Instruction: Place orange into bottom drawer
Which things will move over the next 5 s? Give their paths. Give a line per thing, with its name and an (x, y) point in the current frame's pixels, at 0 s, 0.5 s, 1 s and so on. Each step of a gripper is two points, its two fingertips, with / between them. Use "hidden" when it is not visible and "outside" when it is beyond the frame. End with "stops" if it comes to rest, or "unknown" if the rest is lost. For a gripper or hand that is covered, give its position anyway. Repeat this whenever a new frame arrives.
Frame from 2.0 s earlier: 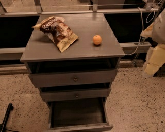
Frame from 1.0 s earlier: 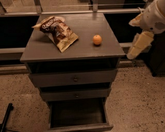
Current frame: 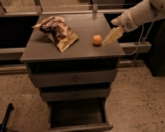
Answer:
orange: (97, 40) (97, 40) (97, 40) (96, 40) (95, 41) (99, 43) (104, 47) (110, 65) (111, 80) (108, 87) (101, 101)
robot gripper: (104, 44)/(112, 22) (97, 44)/(107, 24) (93, 45)/(104, 28) (92, 45)/(99, 33) (91, 45)/(94, 39) (94, 48)/(97, 41) (99, 52)/(101, 43) (105, 71)/(106, 61) (107, 86)/(107, 75) (104, 93)/(104, 82) (96, 107)/(97, 97)

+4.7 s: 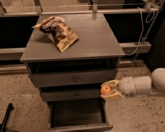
orange: (106, 90) (98, 107) (93, 114) (92, 113) (91, 110) (89, 108) (88, 109) (86, 109) (85, 110) stops
robot gripper: (101, 96)/(102, 86) (94, 112)/(95, 102) (89, 119)/(90, 110) (89, 117)/(90, 108) (87, 114)/(89, 106) (85, 111)/(88, 104) (84, 112)/(87, 104) (83, 112)/(85, 105) (82, 113)/(85, 106) (82, 113)/(85, 107) (82, 115)/(85, 106)

